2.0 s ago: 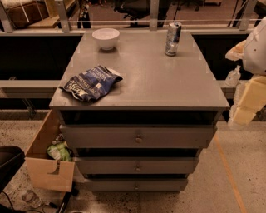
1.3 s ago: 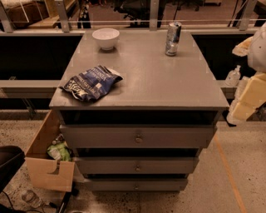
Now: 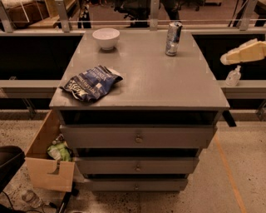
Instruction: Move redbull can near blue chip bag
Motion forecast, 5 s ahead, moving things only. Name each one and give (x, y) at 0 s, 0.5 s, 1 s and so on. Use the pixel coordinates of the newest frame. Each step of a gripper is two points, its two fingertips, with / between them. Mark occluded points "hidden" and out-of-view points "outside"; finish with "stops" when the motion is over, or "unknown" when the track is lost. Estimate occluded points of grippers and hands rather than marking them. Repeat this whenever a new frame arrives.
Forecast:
robot gripper with yellow fingers: (223, 61)/(224, 57) (212, 48)/(213, 45) (207, 44)/(209, 41) (193, 46)/(195, 43) (178, 49)/(181, 45) (172, 44)/(175, 41) (165, 40)/(168, 37) (158, 37)/(161, 34) (156, 35)/(164, 30) (159, 33)/(169, 27) (163, 31)/(169, 27)

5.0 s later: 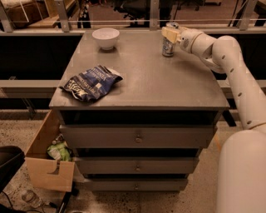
redbull can: (170, 40) (169, 39) (168, 38) (174, 30) (179, 24) (171, 35) (162, 45) (150, 48) (140, 53) (133, 63) (128, 72)
robot gripper with yellow fingers: (163, 31)/(169, 27) (162, 31)/(168, 27) (161, 30)/(167, 26) (166, 21)/(172, 18) (170, 14)/(177, 10) (161, 25)/(170, 20) (153, 36)/(162, 29) (139, 40)/(150, 32) (130, 45)/(140, 37) (123, 55)/(132, 47) (118, 64)/(127, 56)

